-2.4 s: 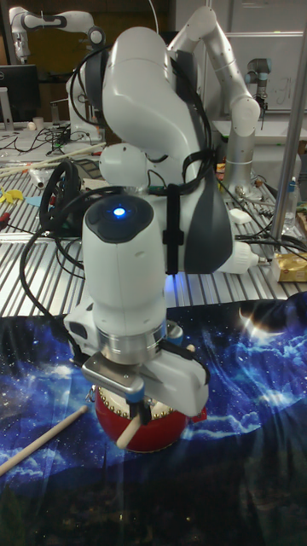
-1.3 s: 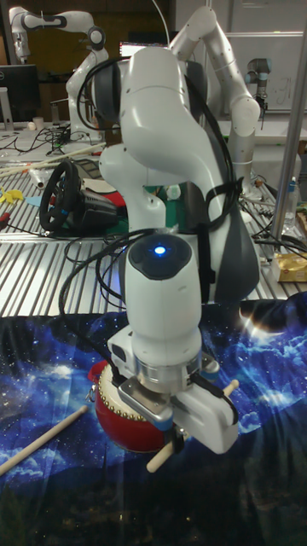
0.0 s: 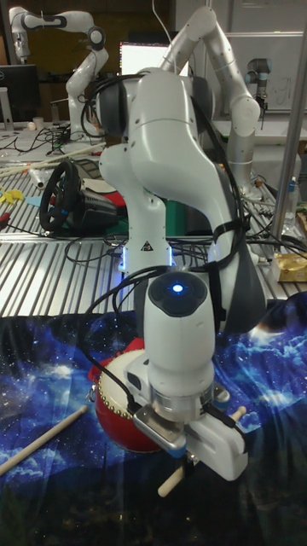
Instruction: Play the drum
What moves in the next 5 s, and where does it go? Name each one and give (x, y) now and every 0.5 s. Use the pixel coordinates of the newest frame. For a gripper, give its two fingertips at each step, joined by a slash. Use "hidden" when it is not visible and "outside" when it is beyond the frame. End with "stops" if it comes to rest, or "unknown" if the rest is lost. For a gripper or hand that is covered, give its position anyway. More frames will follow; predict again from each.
wooden drumstick: (202, 451) (203, 452) (204, 453) (205, 453) (204, 452) (205, 451) (206, 452) (206, 453) (205, 456) (203, 459) (202, 462)
robot gripper: (178, 469)/(189, 477) (180, 470)/(191, 478) (183, 470)/(194, 478) (184, 470)/(195, 477) (184, 469)/(195, 477) (185, 469)/(196, 477) (187, 472)/(198, 479) (187, 474)/(200, 481) (183, 473)/(204, 484) (179, 473)/(207, 487) (174, 472)/(211, 490)

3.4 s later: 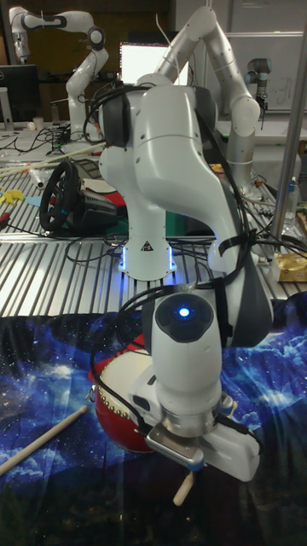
wooden drumstick: (206, 453) (205, 456) (204, 458) (202, 461) (201, 464) stops
robot gripper: (188, 474)/(199, 481) (183, 473)/(203, 484) (179, 473)/(207, 486) (175, 472)/(210, 489) (171, 472)/(214, 492) (168, 471)/(217, 494) (169, 469)/(218, 492) (169, 468)/(219, 491) (165, 460)/(216, 482) (154, 443)/(209, 463) (146, 433)/(204, 449)

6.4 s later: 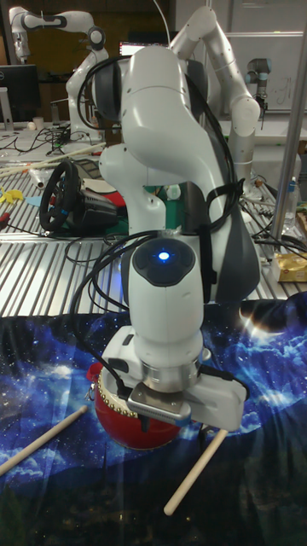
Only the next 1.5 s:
robot gripper: (145, 431)/(202, 447) (143, 421)/(201, 436) (140, 402)/(197, 417) (134, 377)/(190, 390)

